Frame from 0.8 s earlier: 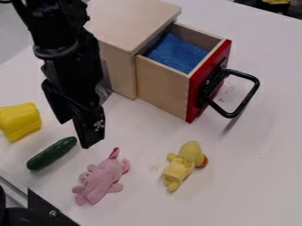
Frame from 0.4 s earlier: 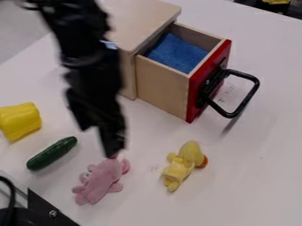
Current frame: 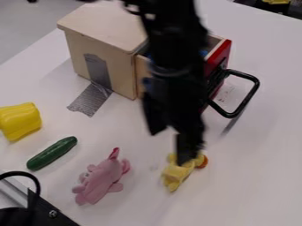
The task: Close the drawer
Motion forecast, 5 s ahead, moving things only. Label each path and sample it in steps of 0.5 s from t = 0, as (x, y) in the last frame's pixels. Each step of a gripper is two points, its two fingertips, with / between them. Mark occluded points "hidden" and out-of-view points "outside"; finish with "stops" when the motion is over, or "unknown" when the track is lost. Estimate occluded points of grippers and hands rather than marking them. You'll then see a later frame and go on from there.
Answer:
wooden drawer with red front: (181, 70) (181, 70) (182, 69) (184, 67) (186, 65) (176, 65) (174, 65) (173, 65) (162, 61) (136, 51) (130, 50)
black robot gripper: (154, 134)/(182, 164) (207, 120)/(236, 145) (240, 108)/(270, 130) (245, 98)/(274, 120) (249, 89)/(277, 110) (228, 92)/(257, 113) (218, 100)/(245, 121) (214, 110)/(234, 127) (204, 110)/(214, 117) (174, 98)/(182, 105) (170, 83)/(184, 94)

